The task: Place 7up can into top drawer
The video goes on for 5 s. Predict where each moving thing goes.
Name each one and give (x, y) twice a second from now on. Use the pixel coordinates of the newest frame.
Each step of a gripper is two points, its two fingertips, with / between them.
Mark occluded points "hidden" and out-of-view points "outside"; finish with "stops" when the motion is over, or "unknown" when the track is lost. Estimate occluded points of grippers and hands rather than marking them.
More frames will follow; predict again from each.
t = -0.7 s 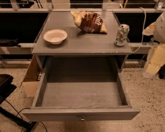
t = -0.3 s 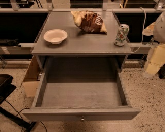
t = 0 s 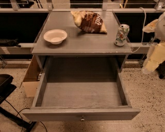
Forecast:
green and white 7up can: (122, 35) (122, 35) (122, 35) (122, 35) (122, 35) (122, 35) (122, 35) (120, 35) (118, 35) (118, 34) (118, 31)
robot gripper: (145, 72)/(143, 30) (140, 61)/(144, 24) (132, 51)/(138, 21) (129, 47)/(138, 20) (127, 44)/(137, 20) (124, 42)/(135, 22) (122, 40)/(133, 23) (117, 36)/(124, 24) (111, 32)/(116, 24) (111, 31)/(116, 23) (111, 28)/(114, 20)

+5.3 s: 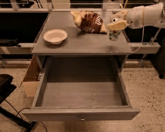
green and white 7up can: (115, 29) (112, 35) (108, 49) (106, 59) (107, 63) (104, 70) (100, 78) (98, 83) stops
robot gripper: (108, 27)/(111, 18) (103, 33)/(108, 23) (100, 47)/(104, 38) (98, 57)/(103, 48) (99, 61)/(103, 52) (96, 67)/(100, 59) (93, 76)/(96, 68) (91, 82)/(94, 73) (91, 82)/(94, 73) (90, 83)/(94, 72) (91, 86)/(96, 69)

